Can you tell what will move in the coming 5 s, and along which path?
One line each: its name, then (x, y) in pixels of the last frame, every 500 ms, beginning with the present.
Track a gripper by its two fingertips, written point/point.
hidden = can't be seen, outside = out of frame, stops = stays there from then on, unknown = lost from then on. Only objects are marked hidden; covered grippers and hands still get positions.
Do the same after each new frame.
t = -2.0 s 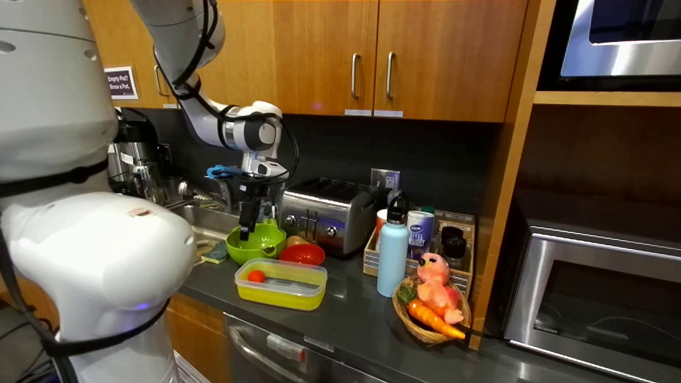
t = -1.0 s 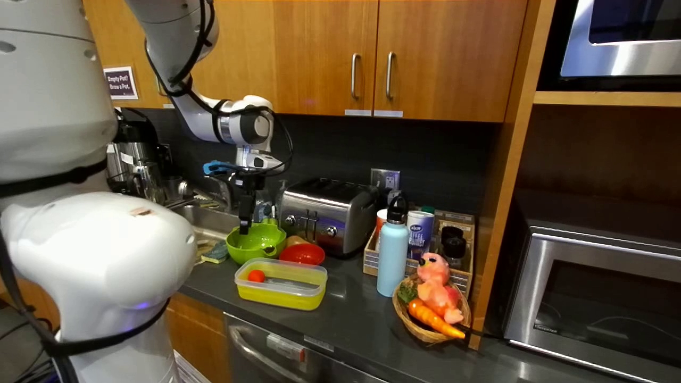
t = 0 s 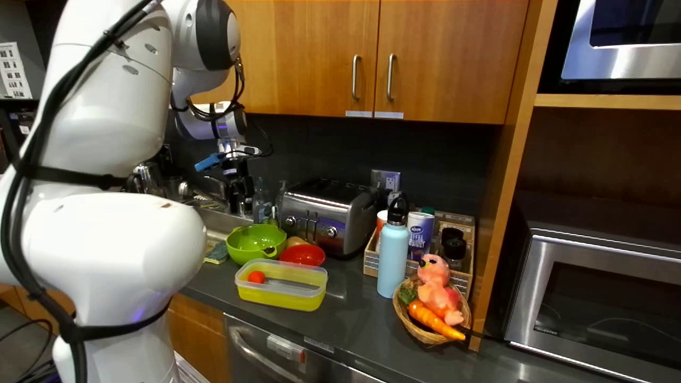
gripper: (249, 210)/(236, 212) (242, 208)/(224, 212) (242, 212)/(219, 215) (235, 220)/(211, 221) (239, 224)/(216, 226) (242, 225)/(219, 227) (247, 226)/(225, 227) (250, 227)/(229, 229) stops

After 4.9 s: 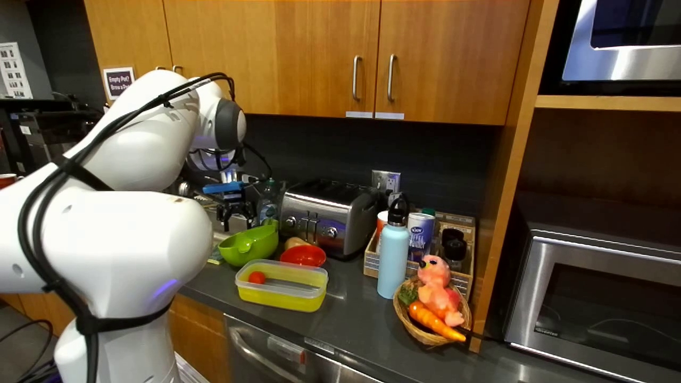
gripper: (250, 228)/(229, 230) (254, 229)/(234, 232) (256, 225)/(235, 228) (259, 228)/(238, 231) (256, 231)/(240, 233) (252, 232)/(245, 233) (252, 232)/(246, 233) (250, 226)/(243, 227) (248, 220)/(242, 221) (246, 207)/(239, 209) (244, 203)/(237, 204)

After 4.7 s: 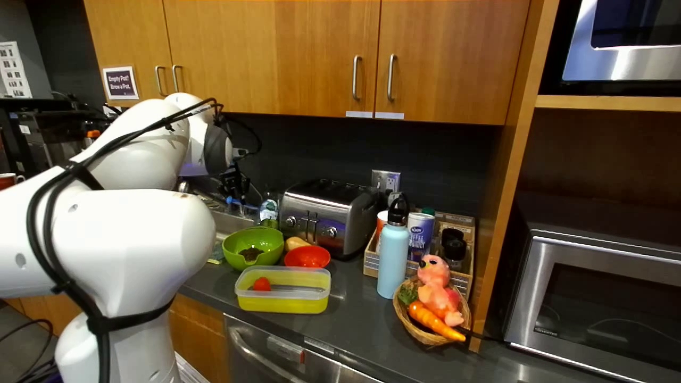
gripper: (245, 203)/(238, 205) (243, 203)/(237, 205) (234, 212)/(227, 213) (219, 219)/(212, 220) (218, 215)/(210, 217) (224, 213)/(207, 216) (231, 223)/(209, 224) (233, 224)/(212, 227) (244, 218)/(224, 224) (245, 214)/(226, 220) (244, 210)/(226, 216)

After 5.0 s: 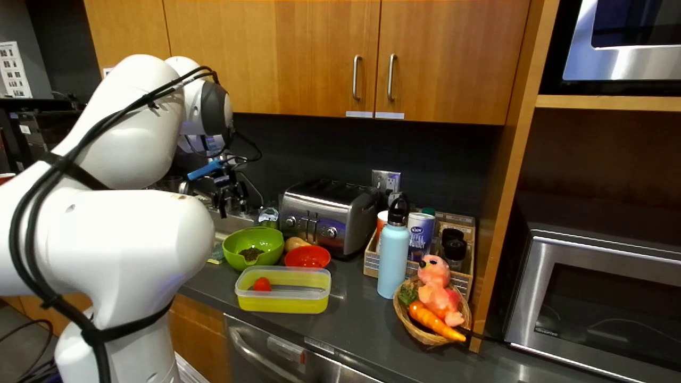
gripper: (244, 210)/(226, 216) (242, 215)/(226, 220) (236, 218)/(223, 224) (229, 219)/(218, 219) (233, 221)/(220, 213) (233, 224)/(220, 214) (228, 226)/(213, 216) (227, 228)/(210, 219) (226, 230)/(209, 221) (223, 231)/(204, 223) (222, 234)/(202, 226)

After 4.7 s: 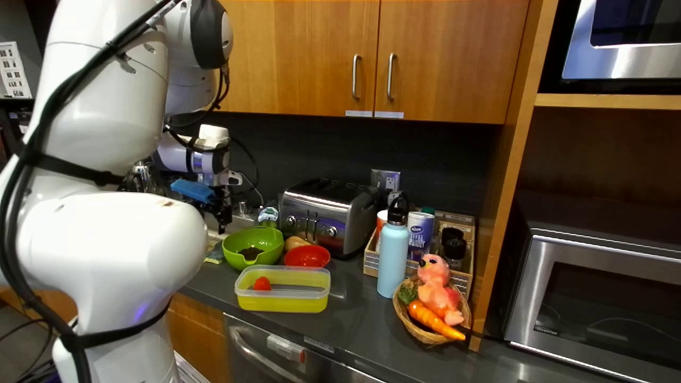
gripper: (222, 232)/(203, 224) (221, 236)/(201, 228) (219, 237)/(199, 230) (214, 240)/(193, 231) (211, 247)/(191, 236) (214, 248)/(194, 238) (221, 239)/(203, 234) (223, 241)/(205, 237) (225, 245)/(208, 240) (221, 249)/(205, 244) (217, 255)/(202, 249)

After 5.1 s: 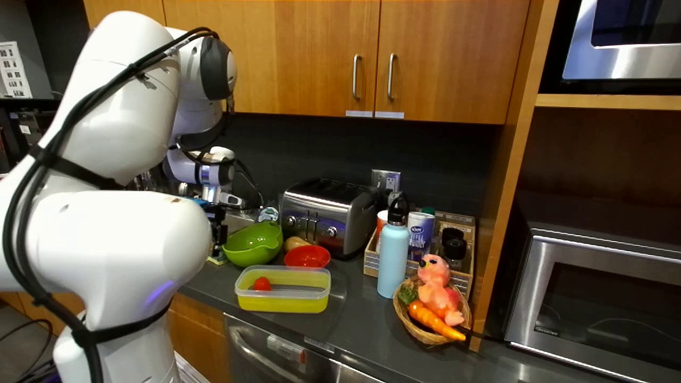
gripper: (217, 255)/(202, 250) (222, 249)/(208, 246) (224, 240)/(211, 239) (225, 236)/(215, 235) (229, 238)/(220, 233) stops

